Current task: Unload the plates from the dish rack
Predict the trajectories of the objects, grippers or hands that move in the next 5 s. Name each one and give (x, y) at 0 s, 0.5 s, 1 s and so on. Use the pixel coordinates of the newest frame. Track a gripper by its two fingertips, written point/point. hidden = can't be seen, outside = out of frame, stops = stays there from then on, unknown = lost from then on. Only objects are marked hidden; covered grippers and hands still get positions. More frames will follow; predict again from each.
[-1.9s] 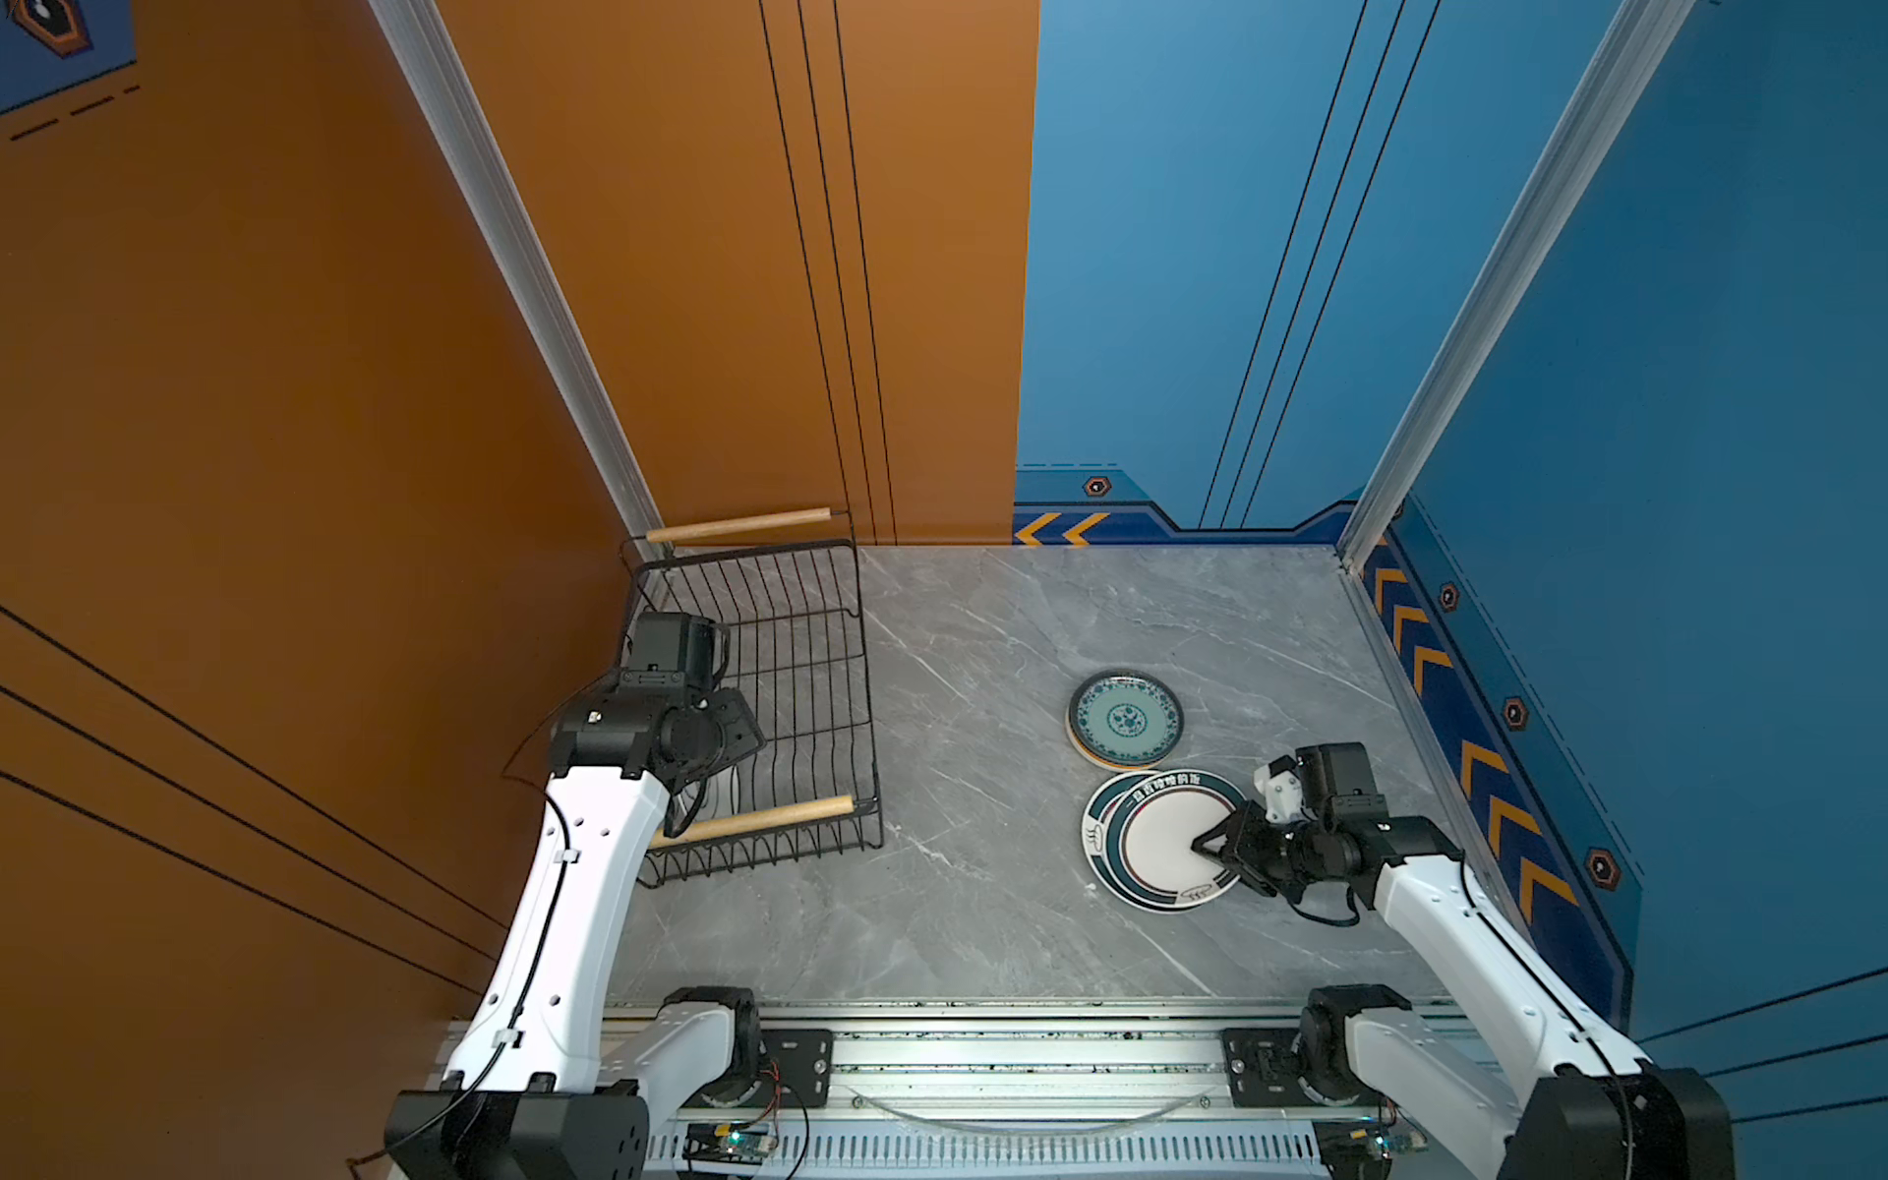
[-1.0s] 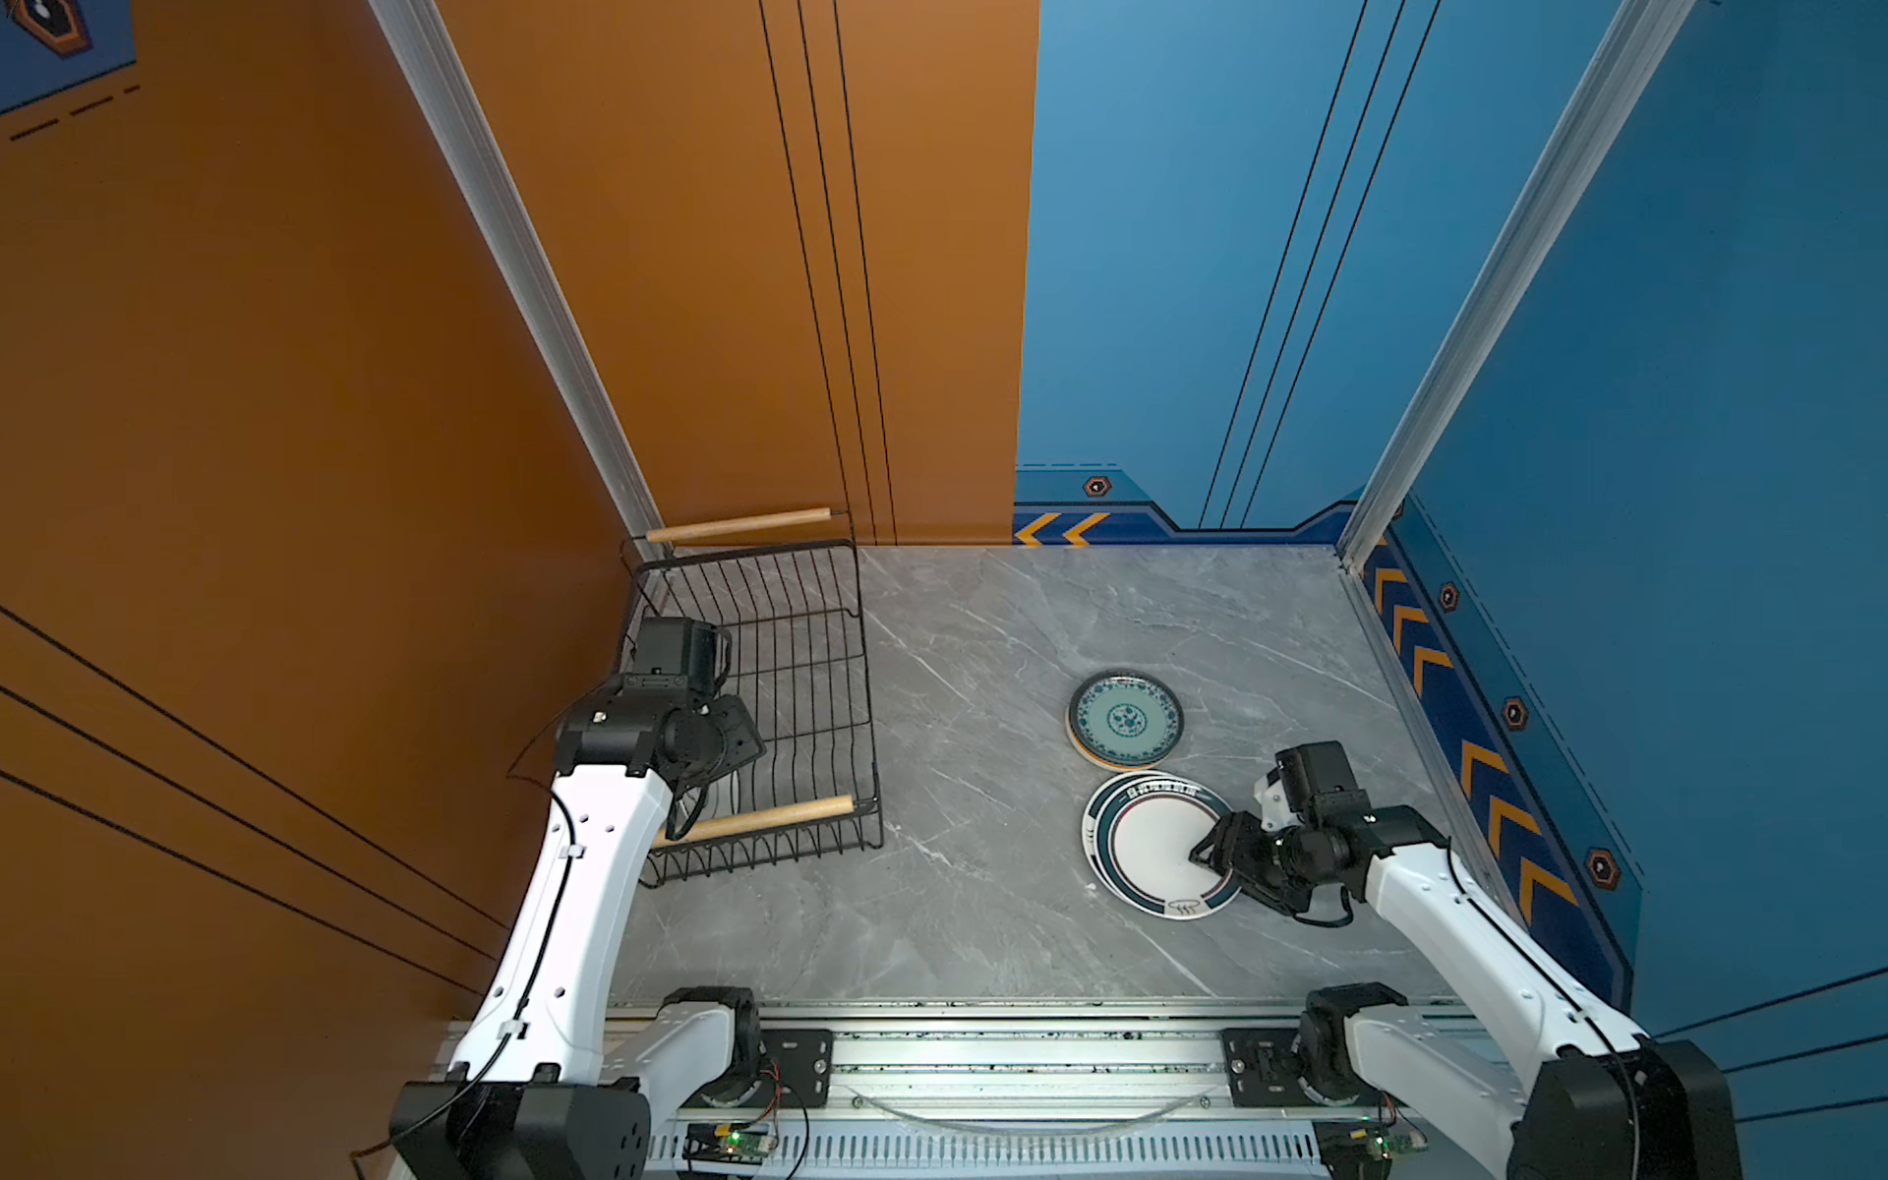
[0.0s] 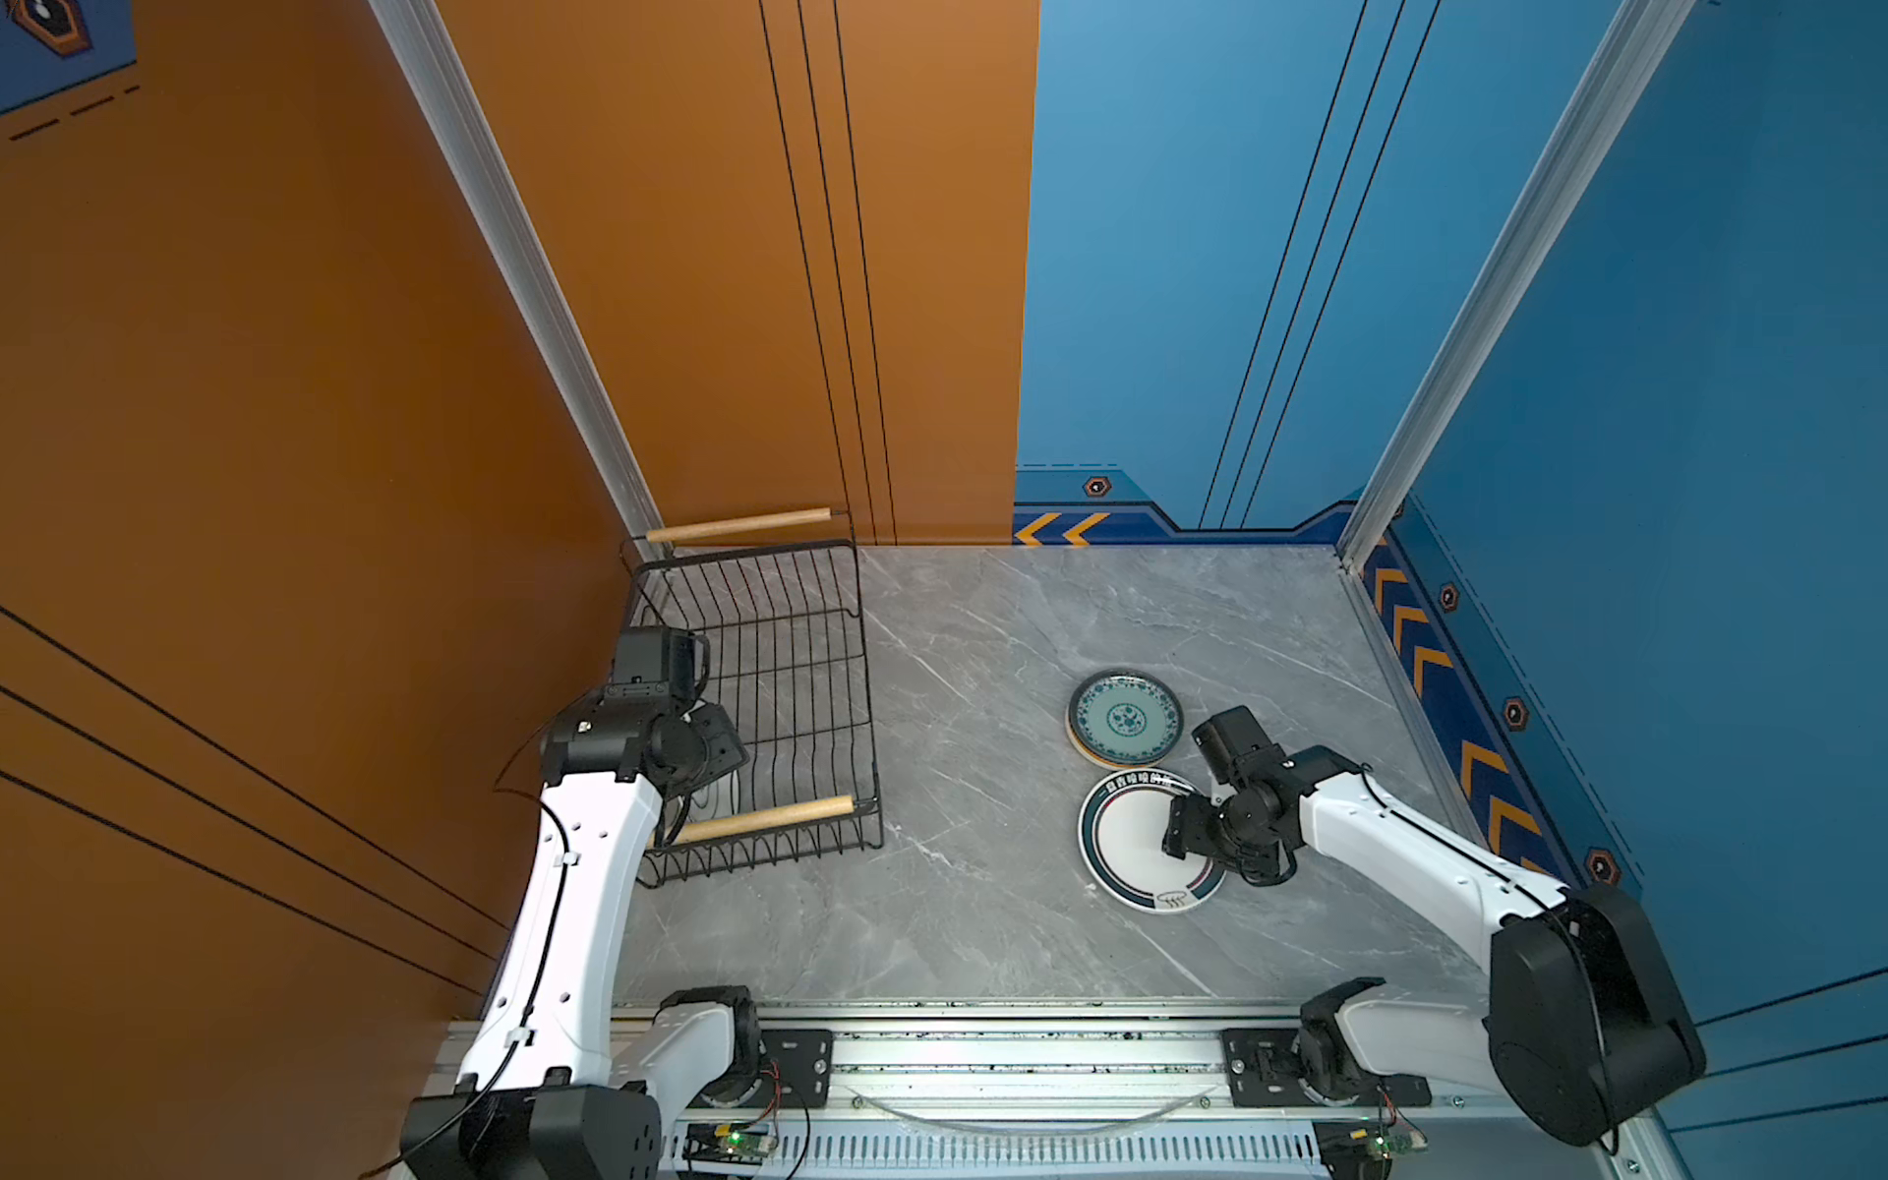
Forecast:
white plate with thin dark rings: hidden (699, 767) (699, 767) (699, 767) (699, 766) (704, 749) (744, 689) (799, 625) (981, 593) (1074, 614) (1099, 613)
robot's left gripper: (669, 779)/(724, 749) (659, 776)/(713, 749) (661, 781)/(704, 761) (670, 784)/(702, 768) (678, 783)/(692, 776) (683, 784)/(689, 782) (689, 731)/(694, 729) (778, 659)/(783, 656) (962, 629)/(966, 627) (1046, 648)/(1049, 646) (1067, 650)/(1070, 647)
robot's right gripper: (1169, 847)/(1229, 864) (1178, 830)/(1255, 852) (1193, 825)/(1267, 855) (1193, 822)/(1265, 853) (1193, 817)/(1264, 849) (1192, 815)/(1262, 847) (1193, 815)/(1262, 846) (1171, 753)/(1226, 788) (1116, 680)/(1140, 715) (1102, 643)/(1112, 671) (1101, 634)/(1104, 646)

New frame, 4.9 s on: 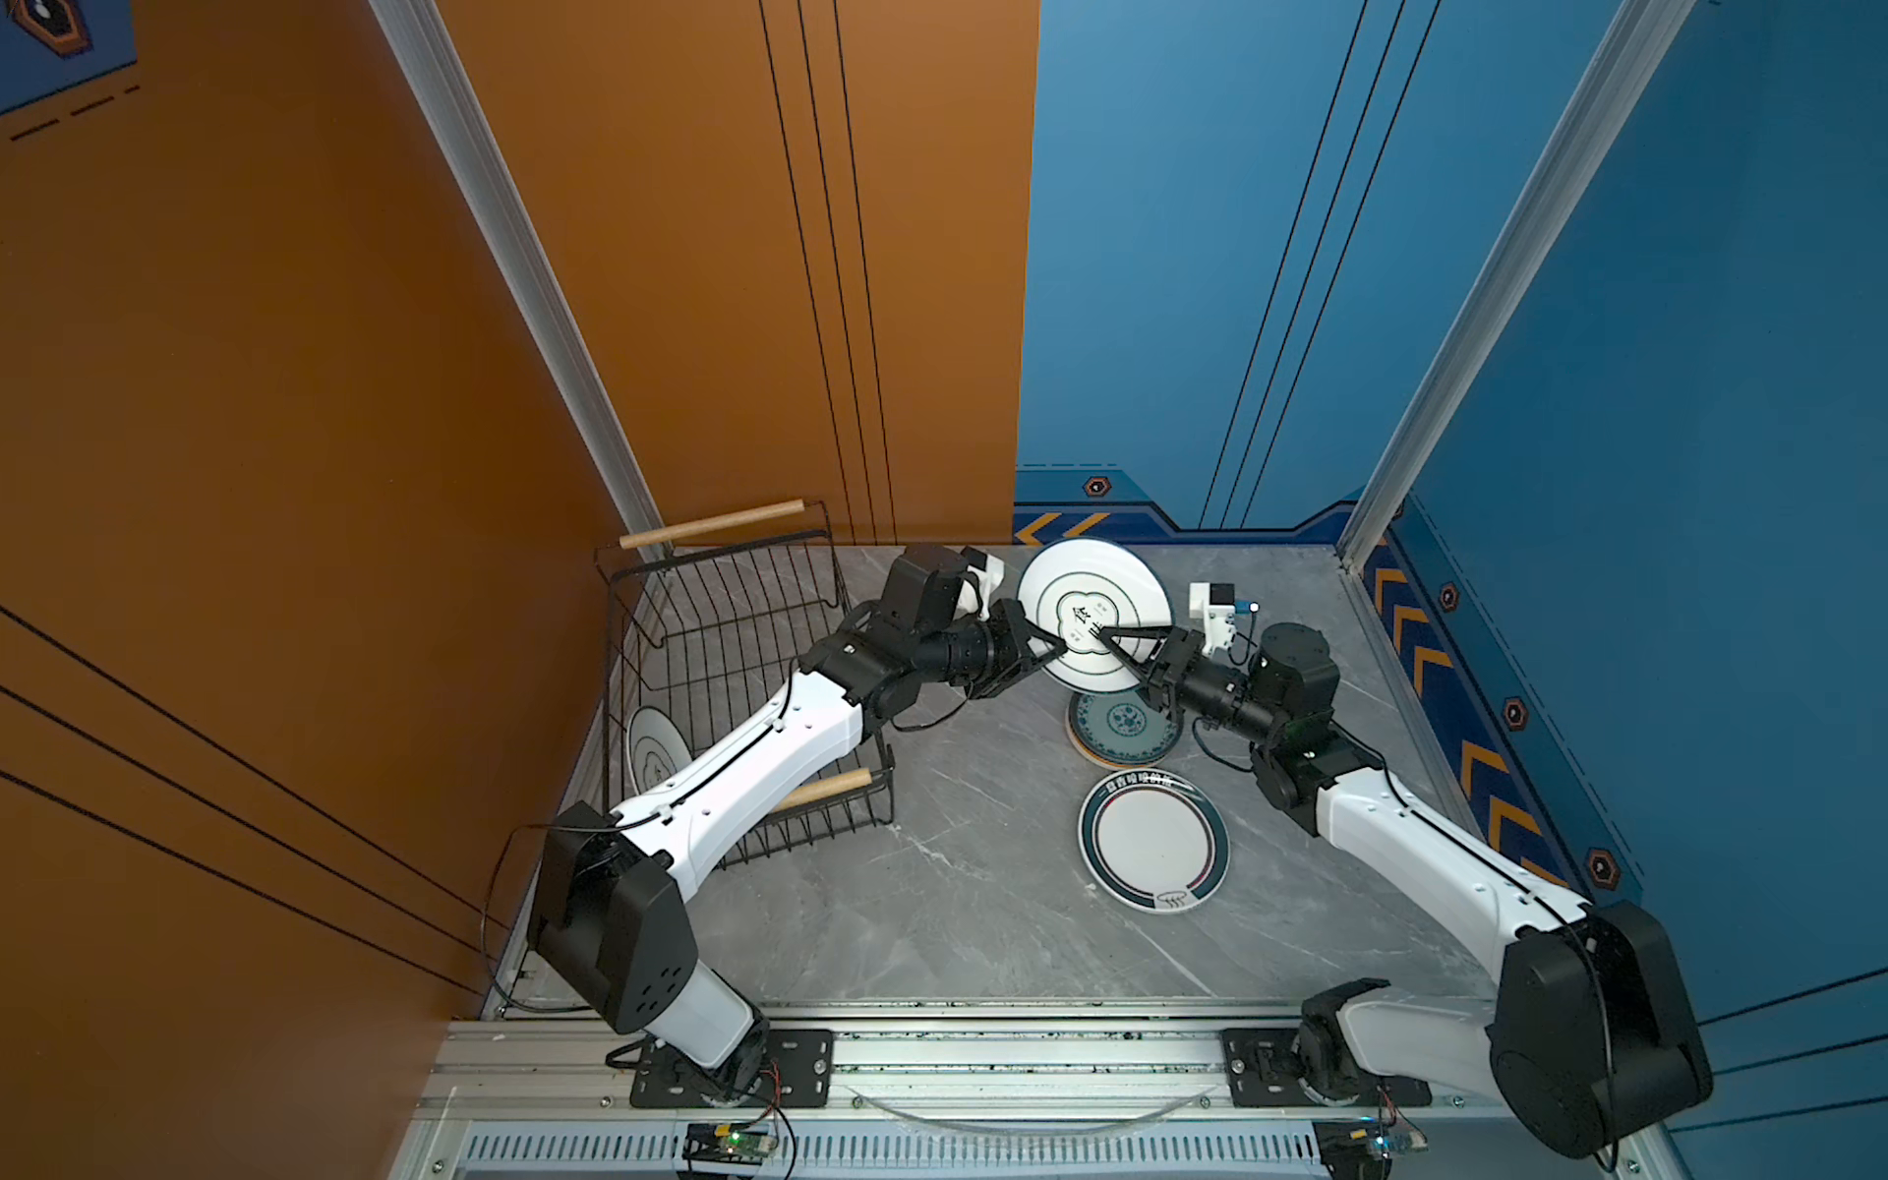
white plate with thin dark rings: (1094, 614) (1116, 610) (1151, 619) (1222, 682) (1212, 759) (1199, 822) (1185, 825) (1173, 828) (1166, 834) stops
robot's left gripper: (1064, 651)/(1067, 648) (1067, 659)/(1083, 646) (988, 670)/(1023, 652) (755, 703)/(807, 681) (702, 749)/(756, 724) (698, 755)/(753, 730) (696, 759)/(750, 735) (695, 762)/(749, 737) (694, 766)/(747, 742) (689, 768)/(742, 743) (679, 772)/(732, 747)
robot's right gripper: (1101, 635)/(1104, 648) (1106, 631)/(1107, 635) (1162, 626)/(1163, 629) (1241, 711)/(1245, 715) (1232, 810)/(1237, 814) (1217, 839)/(1221, 843) (1203, 840)/(1213, 847) (1195, 844)/(1214, 858) (1184, 847)/(1222, 871) (1175, 849)/(1223, 873) (1168, 840)/(1241, 869)

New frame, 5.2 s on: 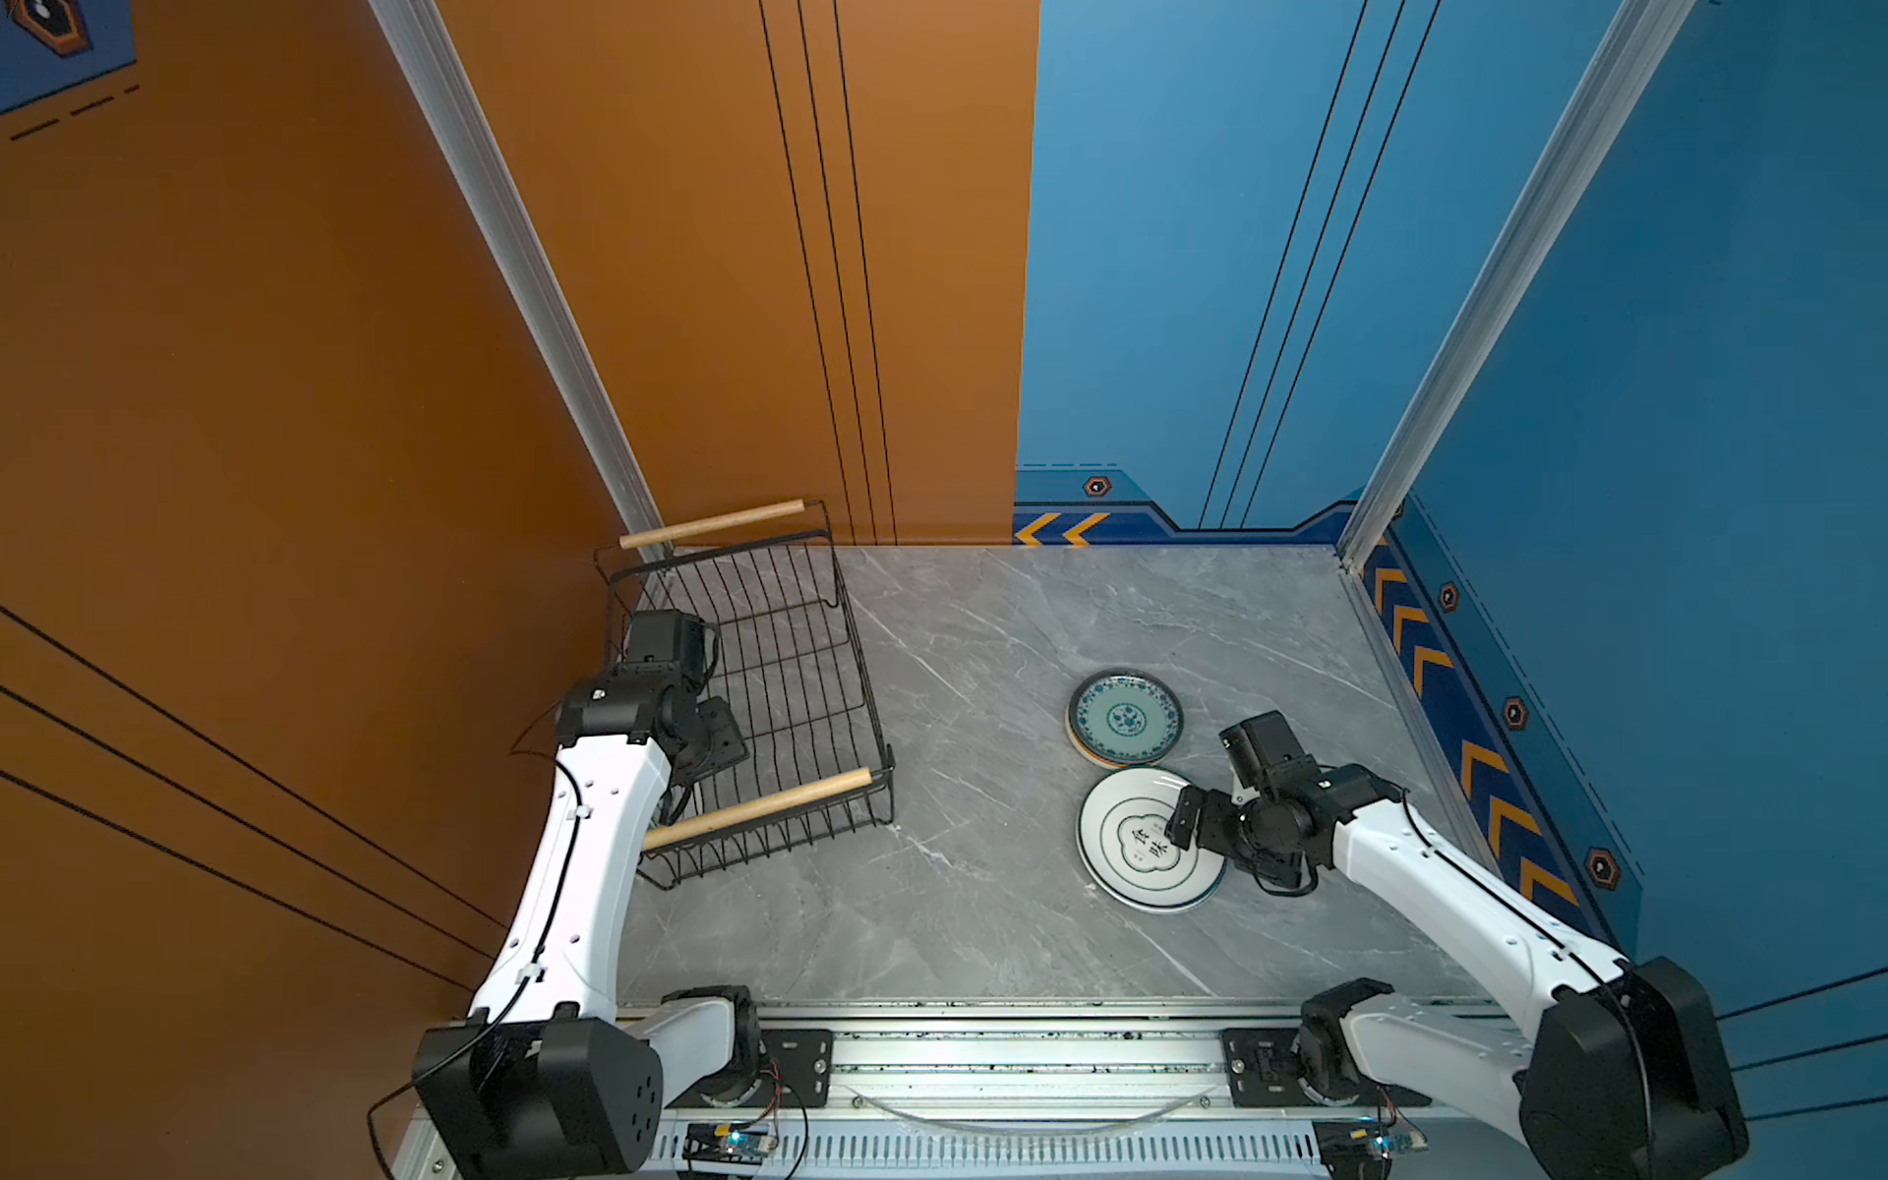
white plate with thin dark rings: hidden (661, 773) (661, 773) (661, 773) (661, 773) (661, 771) (663, 763) (693, 712) (791, 642) (920, 631) (976, 619)
robot's left gripper: (670, 773)/(724, 749) (628, 752)/(686, 730) (618, 762)/(673, 743) (626, 781)/(667, 766) (638, 788)/(668, 779) (648, 787)/(660, 783) (647, 785)/(657, 782) (662, 731)/(671, 727) (780, 643)/(789, 639) (919, 664)/(925, 660) (960, 646)/(965, 642)
robot's right gripper: (1172, 833)/(1246, 861) (1167, 795)/(1239, 820) (1173, 779)/(1241, 805) (1180, 778)/(1246, 806) (1186, 778)/(1251, 807) (1188, 779)/(1252, 809) (1187, 776)/(1251, 805) (1188, 775)/(1251, 804) (1184, 740)/(1237, 771) (1159, 705)/(1185, 738) (1124, 687)/(1144, 720)

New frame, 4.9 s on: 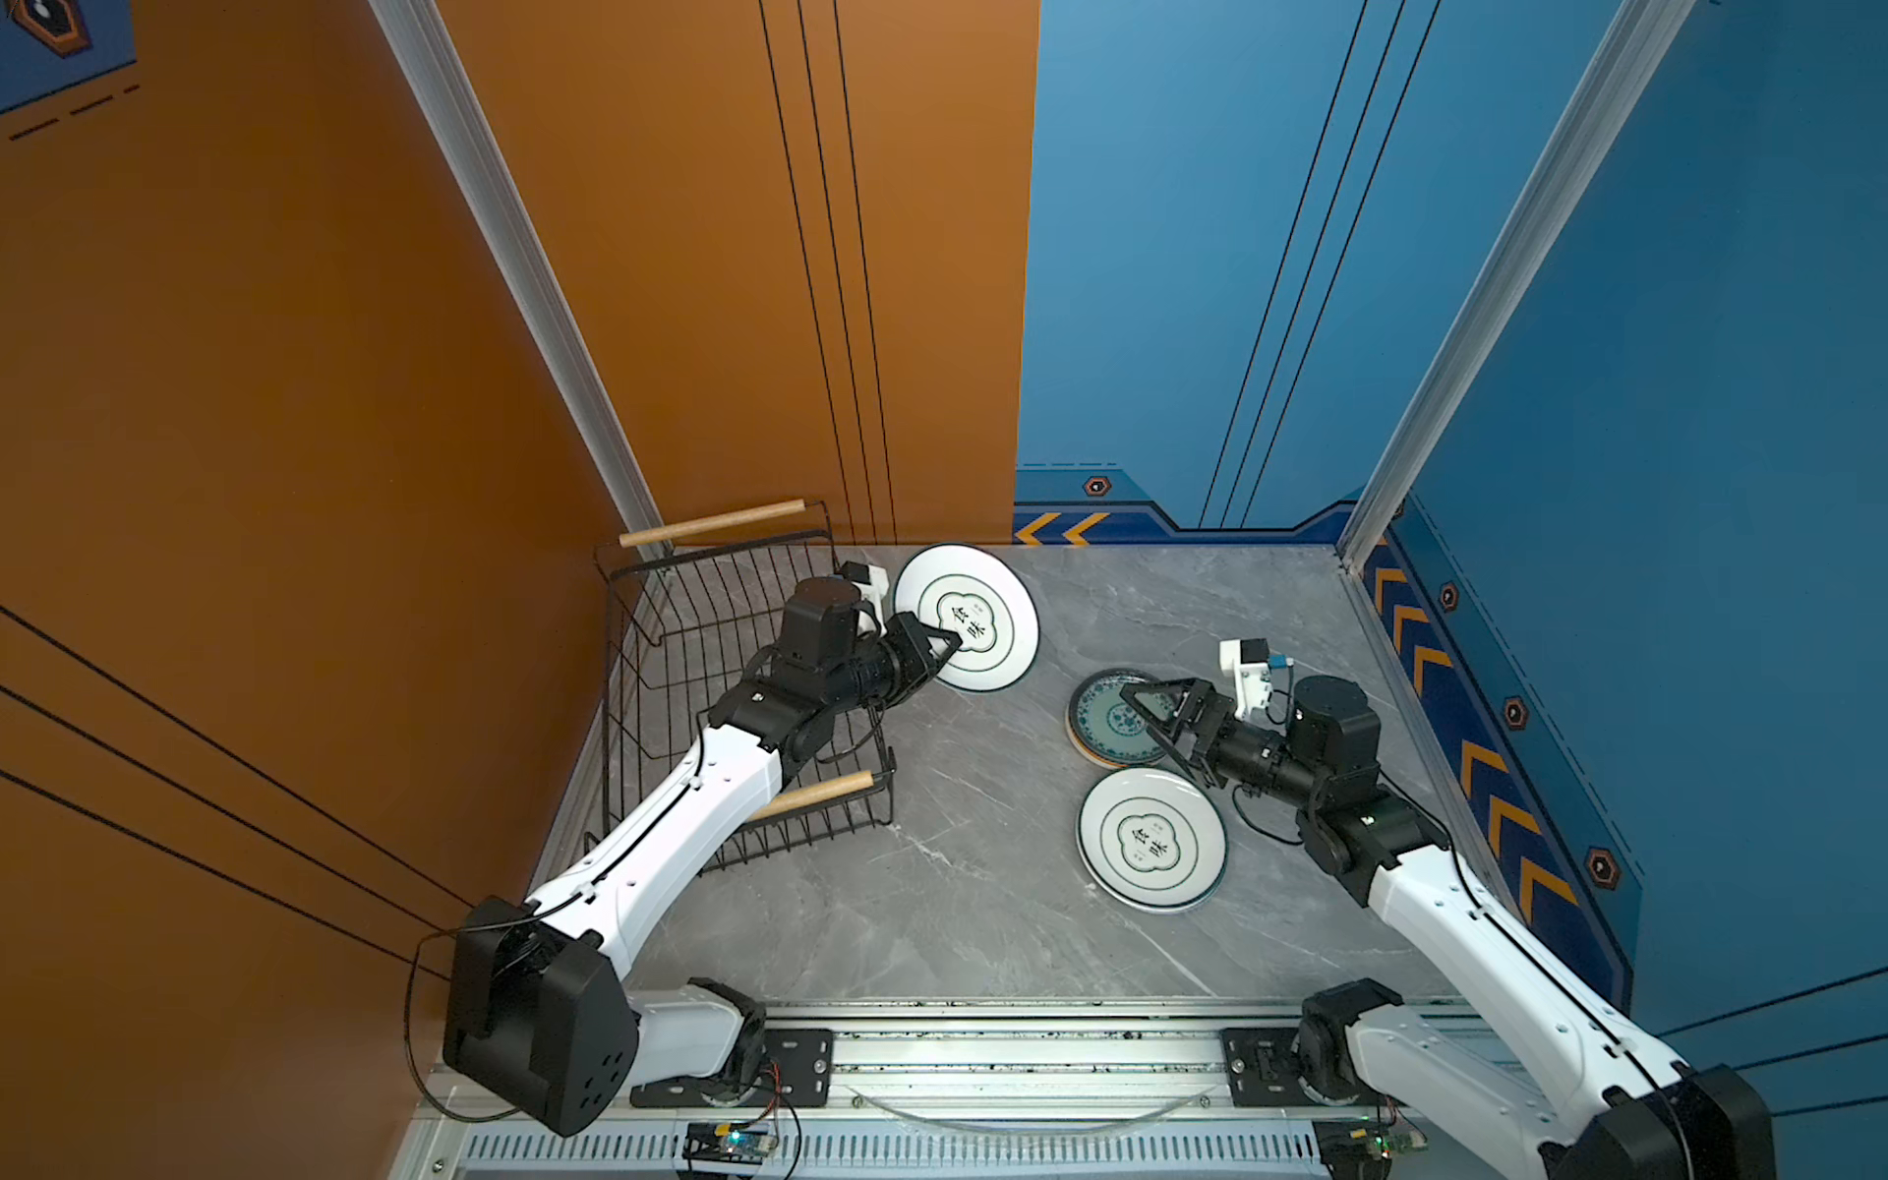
white plate with thin dark rings: (968, 617) (1009, 628) (1055, 637) (1077, 642) (1120, 645) (1185, 723) (1198, 804) (1188, 827) (1175, 830) (1165, 836) (1160, 838)
robot's left gripper: (955, 644)/(960, 640) (999, 655)/(1003, 650) (1052, 668)/(1056, 664) (1062, 665)/(1070, 655) (1023, 677)/(1051, 659) (841, 686)/(885, 670) (785, 718)/(835, 700) (770, 718)/(822, 699) (756, 719)/(808, 697) stops
robot's right gripper: (1126, 693)/(1148, 726) (1112, 671)/(1125, 703) (1085, 651)/(1090, 669) (1088, 647)/(1089, 652) (1130, 652)/(1132, 656) (1211, 738)/(1215, 743) (1219, 823)/(1224, 828) (1207, 840)/(1212, 844) (1192, 839)/(1202, 846) (1181, 845)/(1210, 865) (1182, 844)/(1225, 866)

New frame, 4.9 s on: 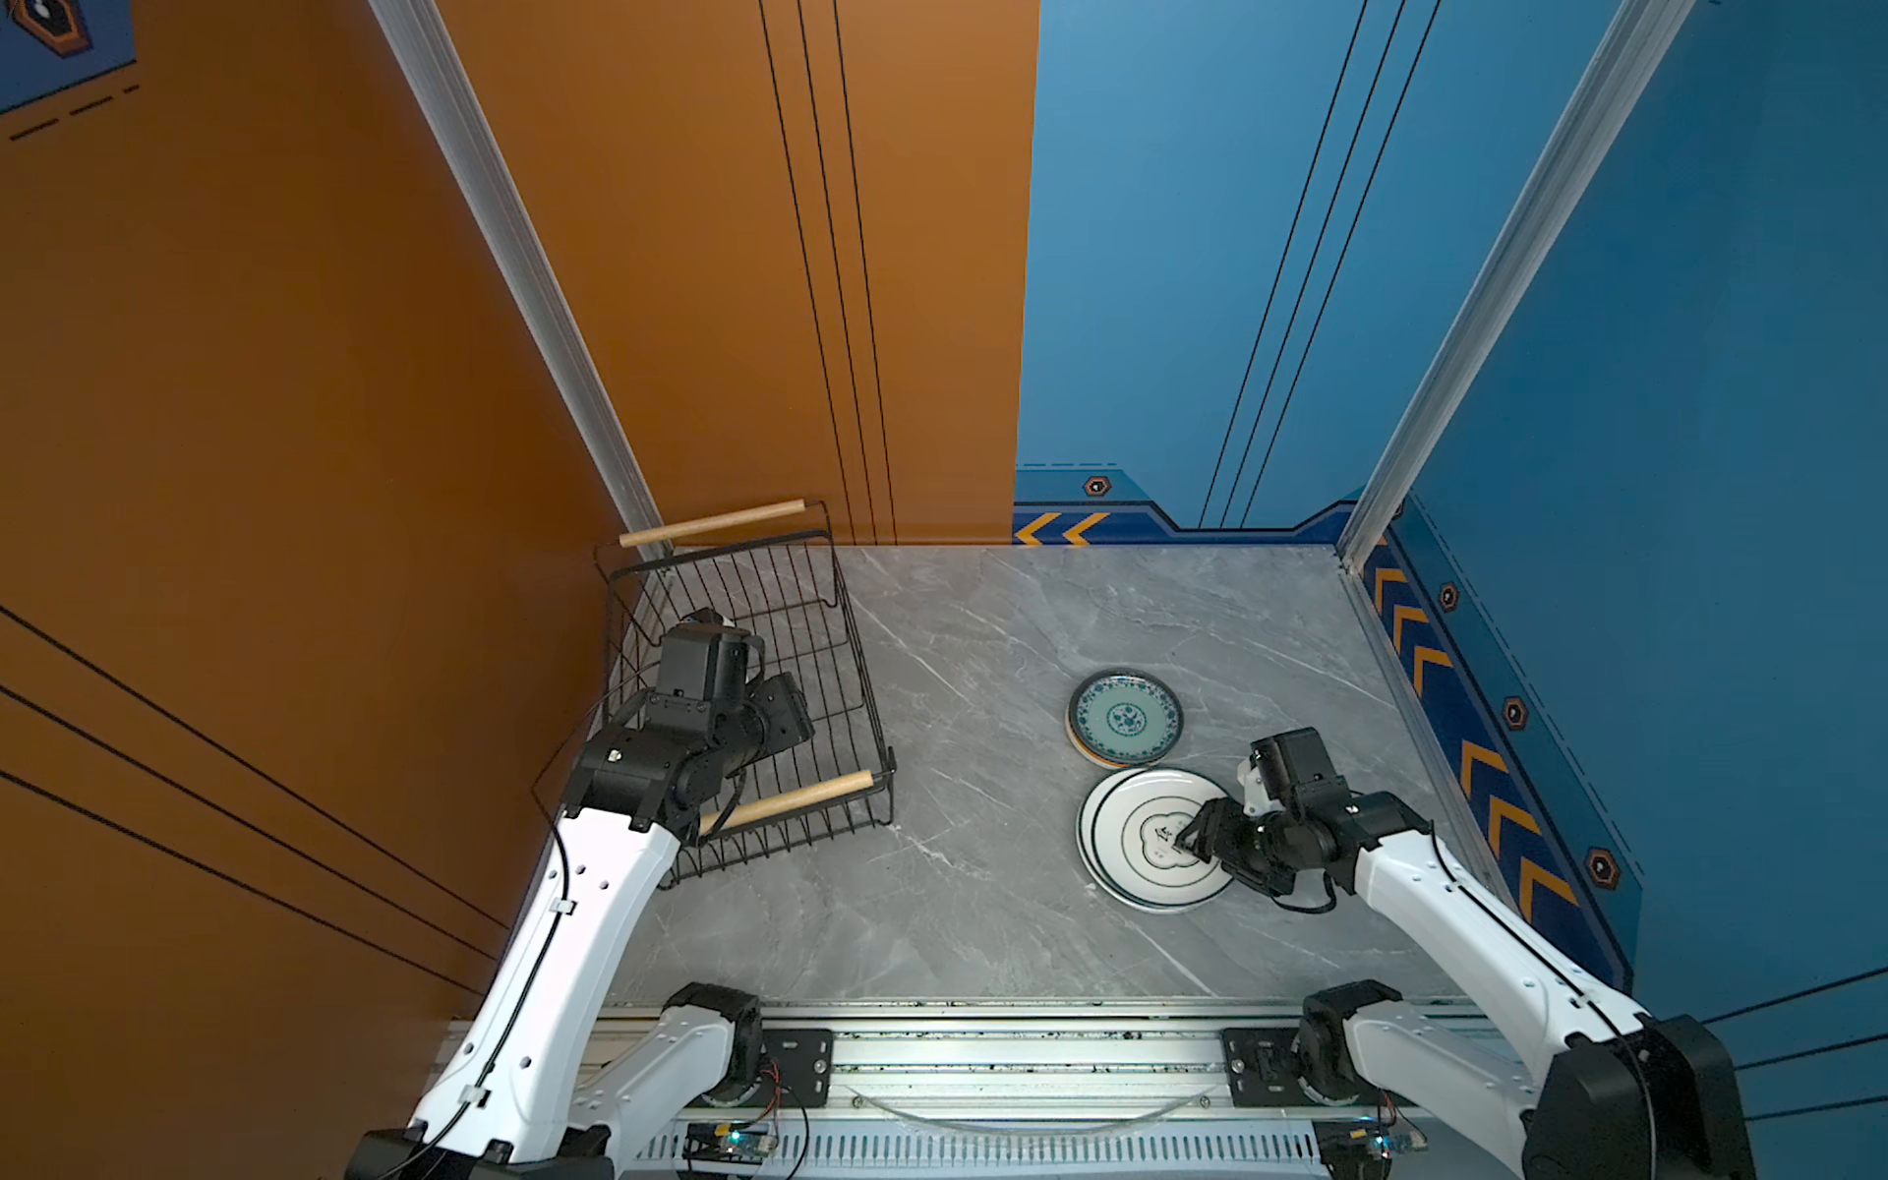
black wire dish rack with wooden handles: (746, 696) (746, 696) (746, 696) (746, 696) (746, 696) (759, 694) (823, 691) (867, 696) (892, 699) stops
robot's left gripper: (750, 722)/(802, 701) (754, 725)/(807, 704) (779, 731)/(831, 713) (840, 707)/(889, 695) (865, 693)/(911, 683) (885, 687)/(930, 679) (952, 680)/(996, 679) (1011, 704)/(1056, 710) (1033, 719)/(1080, 727) (1027, 681)/(1078, 694) (908, 593)/(974, 603)
robot's right gripper: (1181, 843)/(1221, 865) (1179, 851)/(1229, 871) (1166, 842)/(1240, 867) (1173, 818)/(1249, 842) (1196, 801)/(1271, 828) (1219, 784)/(1293, 815) (1231, 771)/(1302, 806) (1245, 765)/(1315, 803) (1244, 761)/(1313, 800) (1238, 735)/(1304, 772) (1252, 688)/(1317, 725)

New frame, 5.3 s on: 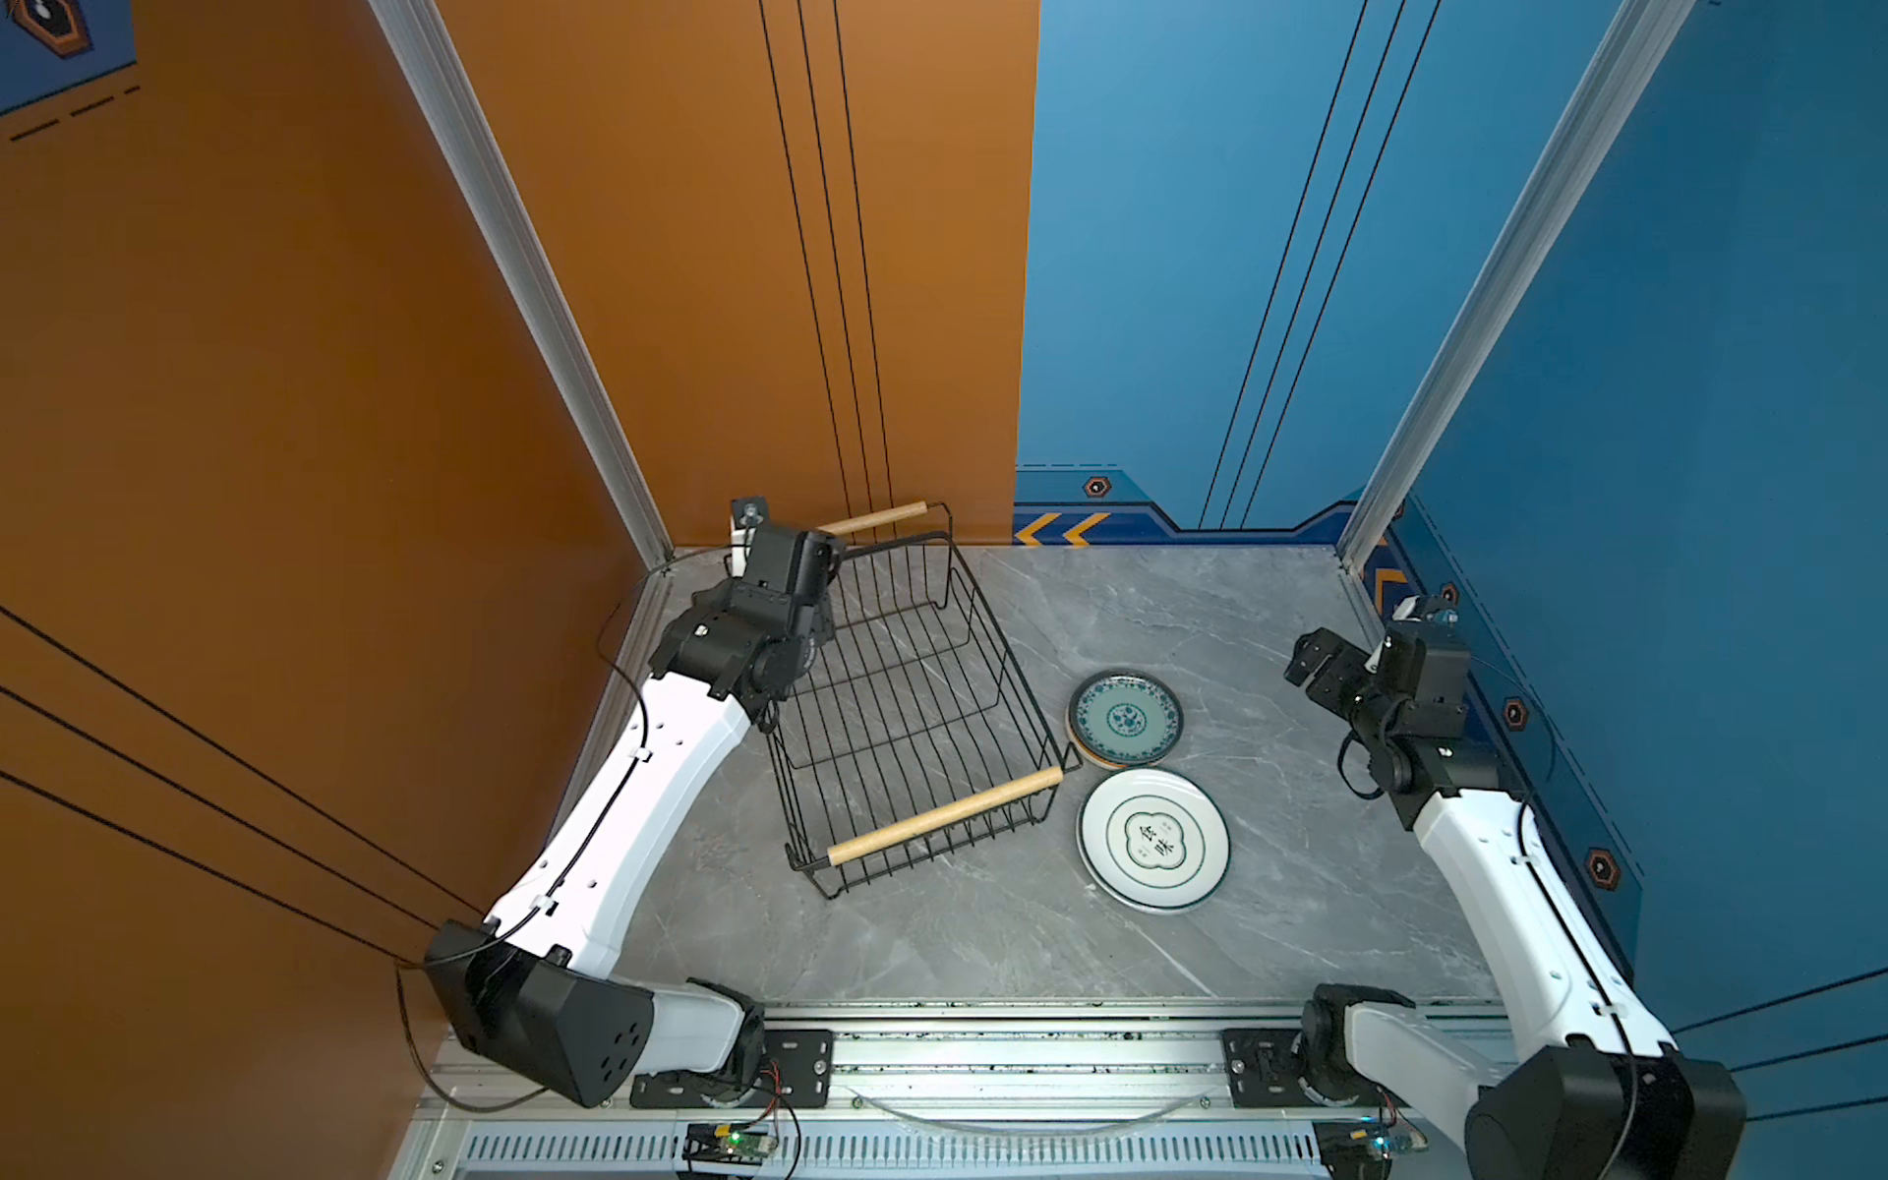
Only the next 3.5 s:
black wire dish rack with wooden handles: (894, 699) (894, 699) (894, 699) (901, 698) (920, 697) (926, 696) (936, 689) (944, 684)
robot's left gripper: (725, 608)/(800, 596) (682, 687)/(762, 664) (624, 716)/(700, 679) (652, 720)/(727, 694) (689, 708)/(763, 691) (706, 715)/(779, 702) (737, 716)/(808, 711) (737, 713)/(809, 709)
robot's right gripper: (1306, 642)/(1377, 684) (1308, 682)/(1384, 718) (1299, 681)/(1377, 712) (1300, 695)/(1378, 726) (1283, 693)/(1358, 722) (1249, 701)/(1322, 719) (1232, 704)/(1304, 714) (1235, 697)/(1308, 709)

